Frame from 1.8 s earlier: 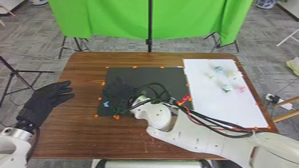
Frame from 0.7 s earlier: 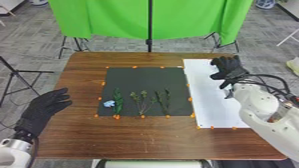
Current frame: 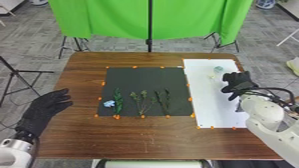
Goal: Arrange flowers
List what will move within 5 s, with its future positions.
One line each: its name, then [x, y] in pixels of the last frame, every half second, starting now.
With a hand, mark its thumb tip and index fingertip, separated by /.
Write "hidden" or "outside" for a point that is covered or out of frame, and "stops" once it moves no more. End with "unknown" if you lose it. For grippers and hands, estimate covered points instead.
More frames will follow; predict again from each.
pale blue-white rose head: [227, 88] [227, 88] [190, 77] [122, 68] [109, 81] [114, 76] [115, 78] [115, 78] [112, 83] stops
left black-gloved robot hand: [68, 90]/[70, 97] [68, 90]/[70, 97] [68, 91]/[71, 98] [76, 90]/[78, 96] [83, 86]/[85, 93] [86, 82]/[87, 89] [88, 81]/[90, 87] [89, 81]/[91, 87] [90, 81]/[91, 87] [87, 83]/[89, 89] [81, 84]/[83, 90]
right black-gloved robot hand: [222, 91]/[223, 79] [223, 91]/[225, 84] [189, 79]/[187, 72] [123, 70]/[118, 64] [111, 84]/[104, 77] [116, 79]/[110, 71] [117, 81]/[110, 72] [116, 82]/[110, 73] [116, 83]/[110, 72] [110, 78]/[104, 64] [157, 70]/[153, 55]

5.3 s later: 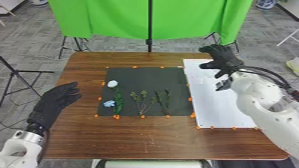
pink flower head: hidden [242, 90] [243, 93] [238, 91] [185, 81] [152, 82] [133, 84] [135, 89] [135, 91] stops
left black-gloved robot hand: [77, 84]/[78, 90] [78, 85]/[80, 91] [79, 86]/[81, 93] [79, 87]/[82, 93] [79, 86]/[81, 92] [79, 86]/[81, 93] [80, 87]/[82, 94] [81, 88]/[83, 94] [80, 88]/[83, 94] [78, 89]/[80, 96] [78, 89]/[80, 96]
right black-gloved robot hand: [200, 66]/[200, 50] [241, 84]/[243, 70] [240, 100]/[240, 89] [239, 94]/[239, 87] [189, 84]/[188, 76] [157, 84]/[153, 76] [138, 86]/[132, 78] [139, 89]/[134, 80] [139, 89]/[132, 78] [162, 70]/[156, 54] [215, 75]/[215, 63]

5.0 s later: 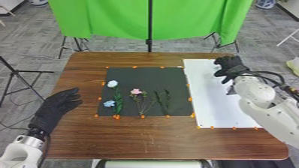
white daisy with yellow centre: [211, 76] [211, 76] [198, 79] [165, 84] [146, 88] [147, 92] [147, 96] [147, 99] stops
cream carnation head: hidden [235, 75] [235, 75] [235, 75] [235, 75] [235, 75] [235, 75] [235, 75] [235, 75] [235, 75] [216, 75]
left black-gloved robot hand: [78, 89]/[80, 96] [78, 89]/[80, 96] [79, 89]/[81, 96] [79, 89]/[81, 96] [79, 90]/[82, 97] [80, 90]/[82, 97] [80, 91]/[82, 97] [79, 91]/[81, 98] [78, 91]/[80, 98] [76, 89]/[78, 96] [72, 85]/[74, 92]
right black-gloved robot hand: [215, 75]/[215, 63] [210, 81]/[211, 72] [198, 82]/[198, 75] [168, 86]/[165, 79] [150, 90]/[145, 83] [151, 94]/[146, 87] [153, 90]/[149, 82] [175, 82]/[174, 70] [224, 77]/[227, 61] [228, 80]/[231, 72] [214, 78]/[213, 70]

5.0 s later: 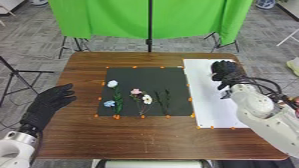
cream carnation head: [216, 75] [167, 74] [159, 79] [162, 83] [164, 86] stops
round grey-blue flower head: hidden [219, 70] [219, 70] [219, 70] [219, 70] hidden [216, 72] [201, 79] [181, 89] [168, 96] [166, 97]
right black-gloved robot hand: [214, 78]/[213, 70] [169, 78]/[165, 69] [161, 82]/[156, 74] [163, 84]/[159, 75] [161, 84]/[159, 70] [200, 76]/[199, 59] [214, 77]/[214, 66] [204, 82]/[203, 74] [189, 91]/[188, 83] [183, 98]/[182, 89] [180, 98]/[176, 87]

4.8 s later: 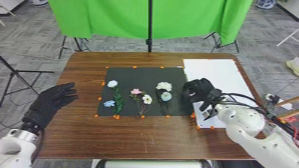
right black-gloved robot hand: [185, 99]/[183, 89] [172, 97]/[165, 84] [171, 100]/[161, 90] [170, 102]/[159, 93] [171, 102]/[160, 92] [171, 101]/[162, 91] [172, 100]/[163, 90] [172, 99]/[164, 91] [174, 98]/[168, 91] [176, 97]/[173, 90] [176, 98]/[167, 85]

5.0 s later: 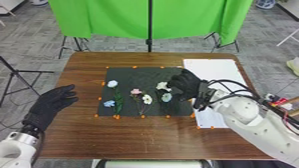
round grey-blue flower head: [167, 97] [166, 98] [168, 99] [173, 98] [178, 96] [174, 97] stops
left black-gloved robot hand: [74, 86]/[76, 93] [73, 86]/[76, 93] [73, 86]/[76, 93] [73, 86]/[76, 93] [73, 86]/[76, 92] [74, 85]/[77, 92] [69, 84]/[72, 90] [63, 82]/[67, 88] [63, 79]/[68, 85] [67, 80]/[72, 87] [69, 79]/[74, 86]
right black-gloved robot hand: [176, 98]/[167, 85] [170, 103]/[161, 94] [171, 102]/[163, 95] [175, 100]/[169, 94] [178, 99]/[172, 92] [179, 97]/[176, 89] [201, 73]/[197, 74] [223, 50]/[218, 59] [227, 66]/[221, 75] [226, 68]/[220, 76] [222, 69]/[217, 77]

